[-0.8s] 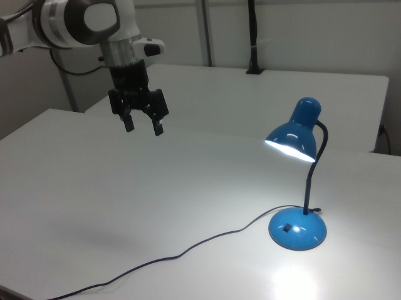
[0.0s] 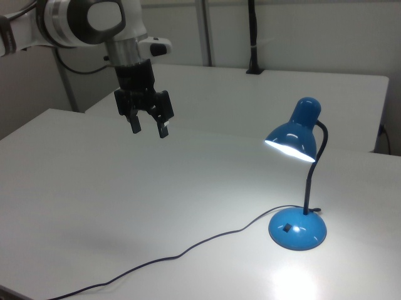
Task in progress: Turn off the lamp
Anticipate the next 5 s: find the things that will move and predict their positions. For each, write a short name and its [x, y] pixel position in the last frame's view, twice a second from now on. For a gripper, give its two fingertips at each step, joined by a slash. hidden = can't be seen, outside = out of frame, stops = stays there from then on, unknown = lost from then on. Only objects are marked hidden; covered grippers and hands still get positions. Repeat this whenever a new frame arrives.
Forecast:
gripper: [165, 136]/[140, 133] [183, 159]/[179, 159] [236, 206]/[235, 206] [278, 224]/[277, 223] [282, 224]/[282, 224] [286, 229]/[286, 229] [289, 233]/[288, 232] [289, 224]/[288, 224] [285, 224]/[285, 224] [287, 229]/[287, 229] [288, 227]/[288, 227]

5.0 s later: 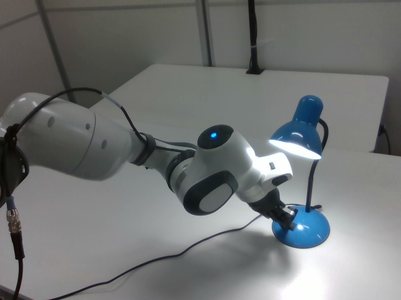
gripper: [288, 226]/[288, 226] [290, 225]/[289, 225] [290, 230]/[290, 230] [291, 234]/[291, 234] [292, 233]/[291, 233] [292, 223]/[291, 223] [292, 222]/[292, 222] [293, 225]/[293, 225] [293, 229]/[292, 228] [291, 231]/[291, 231] [250, 204]/[248, 203]

